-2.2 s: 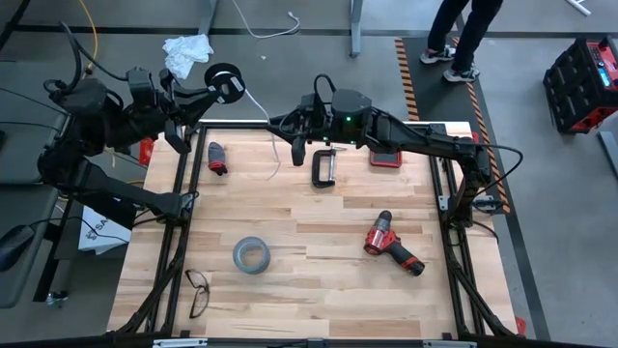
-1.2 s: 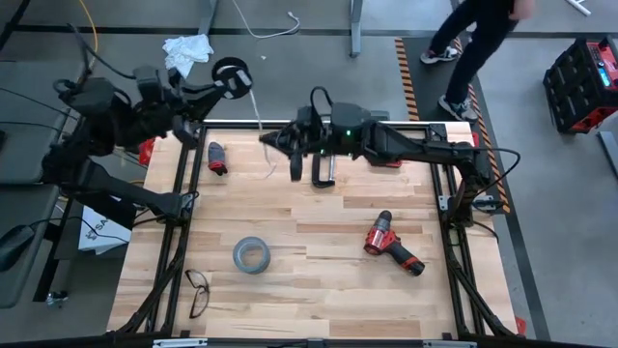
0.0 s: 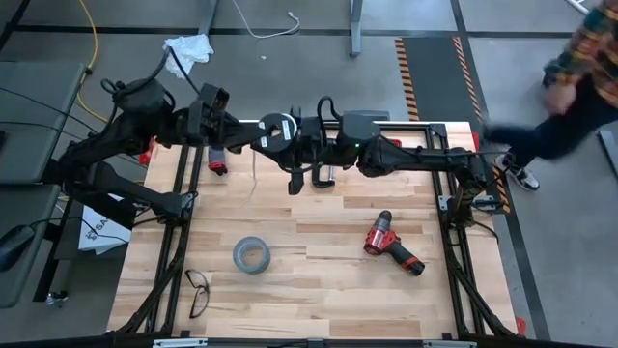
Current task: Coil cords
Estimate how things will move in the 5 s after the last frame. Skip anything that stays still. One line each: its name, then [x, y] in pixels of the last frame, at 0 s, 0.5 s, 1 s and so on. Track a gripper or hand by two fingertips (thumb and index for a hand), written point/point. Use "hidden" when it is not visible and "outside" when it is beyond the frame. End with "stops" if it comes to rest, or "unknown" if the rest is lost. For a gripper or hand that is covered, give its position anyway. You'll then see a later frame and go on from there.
black cord spool: [278, 132] [272, 147] [248, 146] [237, 114] [244, 104] [240, 98] [238, 94] stops
white cord: [265, 145] [259, 150] [257, 133] [265, 123] [267, 124] [267, 117] stops
passer-by's hand: [564, 109]/[556, 113] [585, 206]/[578, 199] outside outside outside outside outside outside outside outside outside
robot's left gripper: [266, 135]/[266, 134] [263, 154]/[263, 154] [240, 156]/[240, 156] [229, 114]/[229, 114] [237, 110]/[238, 110] [231, 101]/[231, 101] stops
robot's right gripper: [252, 143]/[252, 143] [254, 126]/[254, 126] [260, 114]/[260, 114] [266, 113]/[266, 113] [265, 118]/[265, 118] [265, 123]/[265, 120] [265, 122]/[266, 117] [265, 128]/[267, 119] [269, 122]/[273, 114] [270, 121]/[274, 114] [269, 126]/[272, 118]

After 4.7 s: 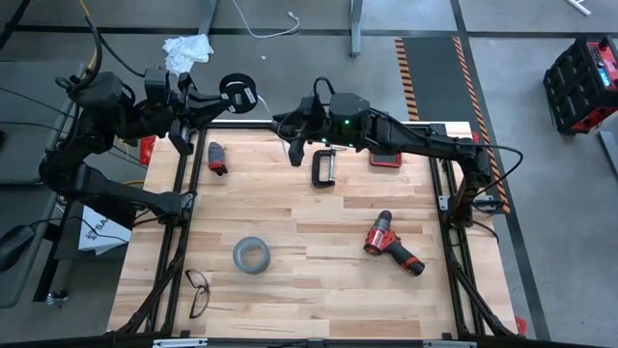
black cord spool: [238, 93] [238, 93] [238, 93] [263, 84] [283, 109] [280, 119] [278, 111] [280, 114] [282, 124] [274, 140] [263, 153]
white cord: [268, 113] [268, 113] [267, 113] [263, 130] [263, 138] [266, 140] [266, 136] [264, 138] [264, 144] [259, 143] [255, 140]
robot's left gripper: [231, 100]/[231, 101] [231, 100]/[231, 101] [231, 100]/[231, 100] [254, 90]/[254, 90] [273, 110]/[273, 110] [270, 122]/[270, 122] [272, 112]/[272, 112] [271, 114]/[271, 114] [275, 129]/[275, 128] [269, 152]/[269, 152] [253, 160]/[252, 160]
robot's right gripper: [269, 125]/[272, 118] [270, 125]/[273, 119] [271, 124]/[272, 123] [256, 145]/[256, 145] [249, 146]/[249, 146] [248, 144]/[248, 144] [247, 147]/[247, 147] [248, 143]/[248, 143] [249, 137]/[249, 137] [249, 135]/[249, 135] [251, 126]/[251, 126]

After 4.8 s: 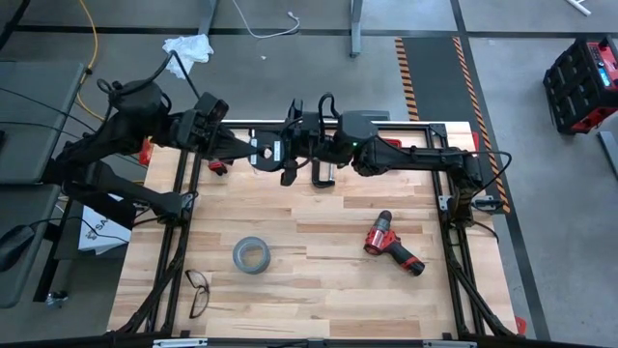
black cord spool: [267, 151] [257, 157] [250, 148] [240, 121] [238, 115] [236, 121] [233, 106] stops
white cord: [256, 141] [253, 138] [252, 134] [244, 109] [243, 108] [255, 115] [251, 101] stops
robot's left gripper: [258, 155]/[258, 155] [247, 163]/[247, 164] [243, 158]/[243, 158] [234, 128]/[234, 128] [233, 122]/[233, 122] [230, 128]/[230, 128] [222, 110]/[222, 111] stops
robot's right gripper: [250, 128]/[250, 128] [252, 122]/[252, 122] [255, 117]/[255, 117] [266, 101]/[266, 101] [267, 103]/[267, 103] [275, 110]/[276, 106] [269, 137]/[272, 125] [263, 136]/[267, 124] [262, 143]/[265, 129] [265, 134]/[270, 121] [265, 136]/[269, 124]

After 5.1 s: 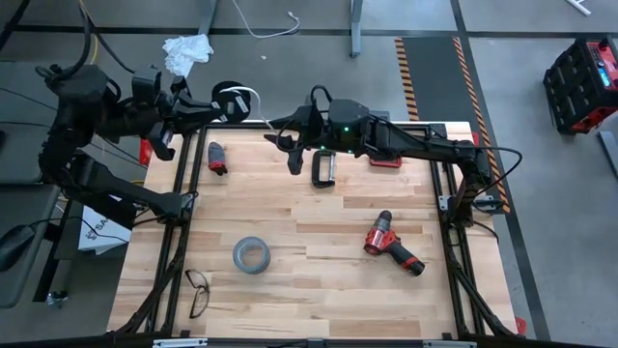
black cord spool: [231, 102] [231, 100] [235, 98] [249, 95] [252, 96] [245, 105] [246, 126] [239, 141] [232, 127] [225, 81] [249, 72]
white cord: [252, 100] [251, 98] [253, 99] [258, 106] [257, 109] [249, 100] [245, 104] [247, 115] [253, 112] [253, 99] [261, 107]
robot's left gripper: [224, 111]/[224, 111] [223, 109]/[223, 109] [223, 108]/[223, 109] [246, 102]/[246, 102] [246, 105]/[246, 105] [236, 101]/[236, 101] [238, 130]/[238, 130] [233, 147]/[233, 147] [223, 137]/[223, 137] [215, 84]/[215, 84] [239, 68]/[239, 68]
robot's right gripper: [265, 135]/[269, 124] [267, 132]/[269, 124] [268, 129]/[269, 129] [255, 152]/[255, 152] [256, 160]/[256, 160] [264, 147]/[264, 147] [273, 131]/[273, 131] [285, 122]/[285, 122] [306, 116]/[306, 116] [290, 132]/[290, 132] [260, 158]/[260, 158]

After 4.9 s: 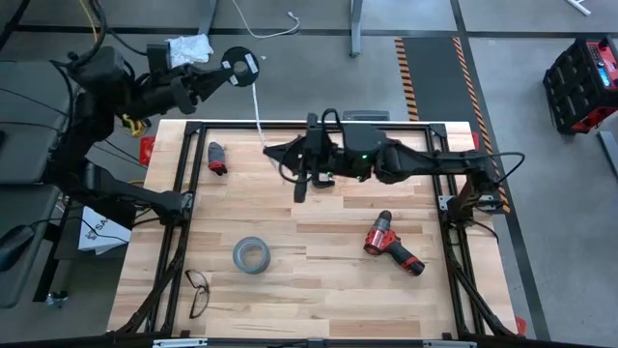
black cord spool: [240, 67] [271, 88] [265, 97] [232, 97] [200, 97] [217, 99] [214, 99] [216, 101] [214, 101] [218, 100] [222, 100]
white cord: [255, 104] [279, 113] [271, 113] [242, 108] [212, 102] [231, 109] [234, 118] [236, 121] [235, 121] [238, 120] [240, 119]
robot's left gripper: [231, 69]/[231, 69] [268, 90]/[268, 90] [258, 88]/[258, 88] [203, 83]/[203, 83] [187, 101]/[187, 101] [201, 103]/[201, 103] [199, 103]/[199, 103] [199, 104]/[199, 105] [198, 105]/[198, 105] [204, 104]/[203, 104] [206, 104]/[206, 104]
robot's right gripper: [265, 153]/[265, 153] [254, 158]/[254, 158] [253, 167]/[253, 167] [254, 167]/[254, 165] [264, 159]/[263, 143] [264, 151]/[263, 137] [257, 163]/[256, 150] [258, 162]/[257, 148] [265, 157]/[262, 144] [263, 164]/[260, 151] [261, 165]/[259, 155]

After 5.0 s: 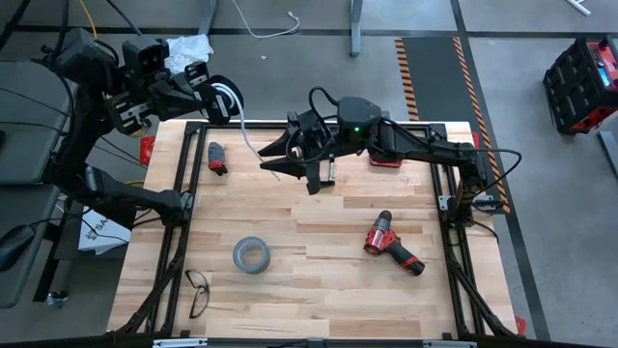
black cord spool: [222, 100] [241, 101] [257, 122] [260, 150] [251, 142] [242, 134] [233, 129] [232, 121] [230, 114] [229, 109] [228, 107]
white cord: [240, 119] [249, 124] [257, 138] [261, 152] [261, 146] [261, 139] [243, 127] [251, 133] [248, 118] [247, 112] [247, 110]
robot's left gripper: [206, 104]/[206, 104] [212, 102]/[212, 102] [247, 121]/[247, 121] [245, 166]/[245, 166] [235, 175]/[235, 175] [237, 143]/[237, 143] [224, 135]/[224, 135] [224, 129]/[224, 129] [222, 119]/[222, 119] stops
robot's right gripper: [261, 165]/[259, 155] [259, 169]/[259, 168] [241, 166]/[241, 166] [244, 155]/[244, 155] [260, 131]/[260, 131] [270, 123]/[270, 122] [270, 123]/[270, 123] [274, 148]/[275, 138] [267, 158]/[270, 144] [268, 151]/[273, 137] [269, 144]/[270, 142]

